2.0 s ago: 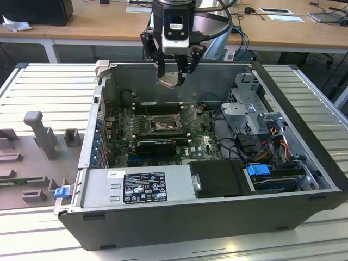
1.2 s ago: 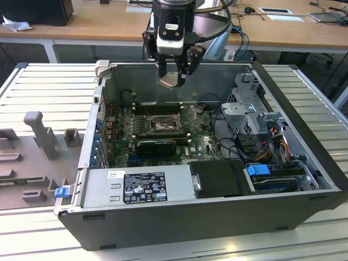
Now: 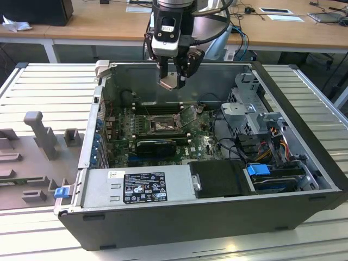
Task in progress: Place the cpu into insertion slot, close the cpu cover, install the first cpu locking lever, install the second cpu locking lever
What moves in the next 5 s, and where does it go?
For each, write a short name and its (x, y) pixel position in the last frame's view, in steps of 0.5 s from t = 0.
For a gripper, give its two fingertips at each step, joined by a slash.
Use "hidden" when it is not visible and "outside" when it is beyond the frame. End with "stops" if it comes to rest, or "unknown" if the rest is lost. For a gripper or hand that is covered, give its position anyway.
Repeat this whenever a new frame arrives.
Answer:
square silver CPU: (170, 82) (170, 83) (170, 85) (170, 86) (170, 87) (170, 88) (170, 89) (170, 90) (170, 91) (169, 93) (169, 95)
gripper: (180, 88)/(165, 80) (179, 89)/(165, 81) (179, 91)/(165, 83) (179, 92)/(165, 84) (179, 93)/(165, 85) (179, 93)/(165, 85) (179, 94)/(165, 86) (179, 96)/(165, 88) (178, 98)/(165, 90) (178, 100)/(166, 91) (178, 101)/(167, 92)

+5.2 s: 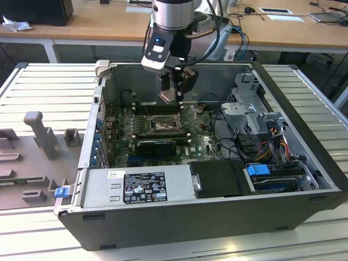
square silver CPU: (169, 95) (169, 96) (170, 99) (170, 102) (170, 105) (169, 108) (168, 111) (166, 113) (164, 115) (163, 117) (163, 119)
gripper: (178, 102)/(167, 92) (177, 103)/(168, 93) (177, 107)/(169, 96) (176, 110)/(169, 99) (175, 114)/(170, 103) (174, 117)/(170, 105) (170, 119)/(167, 107) (169, 122)/(167, 111) (167, 123)/(166, 112) (165, 125)/(164, 114) (165, 127)/(163, 116)

